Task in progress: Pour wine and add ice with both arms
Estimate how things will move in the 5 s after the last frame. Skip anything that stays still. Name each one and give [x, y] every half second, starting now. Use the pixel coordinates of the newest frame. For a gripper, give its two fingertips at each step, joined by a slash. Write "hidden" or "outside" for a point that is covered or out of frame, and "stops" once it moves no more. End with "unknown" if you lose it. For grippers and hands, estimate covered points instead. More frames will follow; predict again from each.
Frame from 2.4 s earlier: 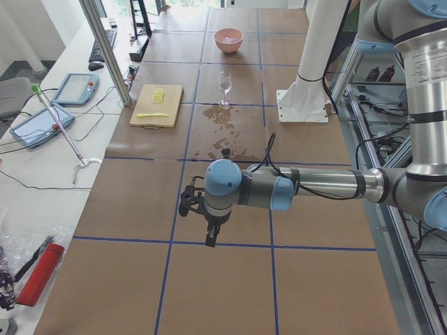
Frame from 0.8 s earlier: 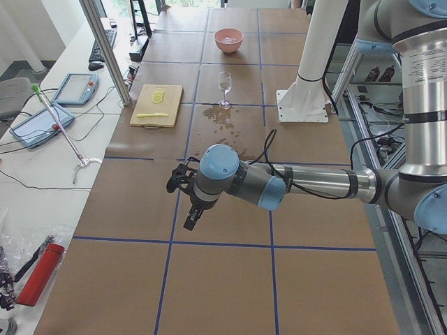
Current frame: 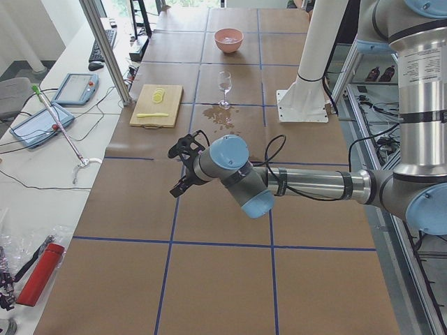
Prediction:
robot's left gripper: [175, 190]/[193, 173] [176, 170]/[189, 153] [190, 155]/[199, 139] [208, 150]/[214, 135] [216, 154]/[221, 140] [219, 159]/[224, 145] [222, 164]/[226, 151] [223, 165]/[226, 155] [223, 164]/[225, 156] stops

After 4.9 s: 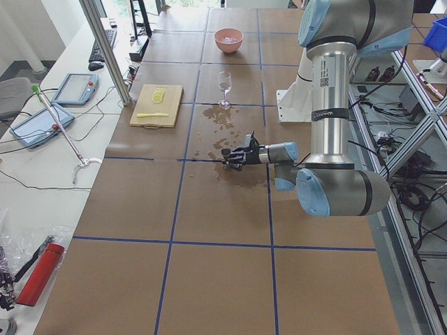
steel jigger: [226, 159] [225, 157] [225, 151] [226, 141] [232, 124] [239, 103] [241, 91] [236, 89] [230, 87] [227, 85] [227, 84]
robot's left gripper: [222, 163]/[224, 157] [222, 161]/[223, 157] [222, 157]/[223, 154] [222, 147]/[224, 143] [225, 127]/[228, 124] [237, 101]/[240, 100] [238, 88]/[242, 87] [233, 88]/[237, 87] [229, 87]/[233, 86] [225, 87]/[229, 86] [225, 83]/[229, 82]

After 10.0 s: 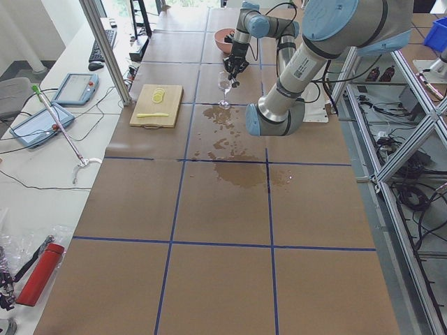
steel jigger: [233, 81] [233, 80] [231, 77] [229, 73] [224, 75] [216, 84] [208, 93] [207, 120] [210, 145] [219, 154] [221, 156]
robot's left gripper: [230, 81]/[234, 81] [230, 81]/[233, 81] [230, 78]/[233, 79] [226, 75]/[229, 75] [223, 75]/[227, 74] [217, 81]/[220, 79] [206, 96]/[208, 94] [199, 129]/[201, 126] [206, 150]/[207, 146] [216, 158]/[217, 155] [220, 161]/[221, 158]

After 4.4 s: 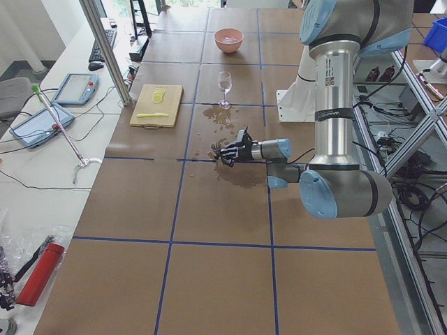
steel jigger: [219, 154] [221, 155] [223, 157] [225, 159] [226, 159] stops
robot's left gripper: [215, 157]/[216, 154] [219, 161]/[221, 158] [222, 161]/[223, 158] [222, 162]/[224, 159] [224, 162]/[225, 158] [224, 162]/[226, 157] [224, 164]/[227, 154] [223, 165]/[227, 148] [222, 155]/[226, 138] [221, 143]/[227, 127] [209, 139]/[218, 125]

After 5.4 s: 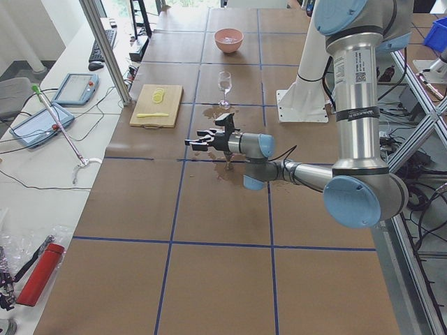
robot's left gripper: [185, 142]/[196, 134] [152, 173]/[170, 169] [149, 216]/[169, 201] [179, 255]/[189, 231] [216, 256]/[221, 230] [215, 252]/[221, 226] stops
robot's right gripper: [225, 7]/[222, 1] [226, 7]/[223, 2] [227, 7]/[224, 2] [227, 7]/[224, 2] [227, 7]/[224, 3] [228, 15]/[226, 11] [228, 32]/[225, 27] [230, 39]/[227, 34] [228, 41]/[226, 36] stops

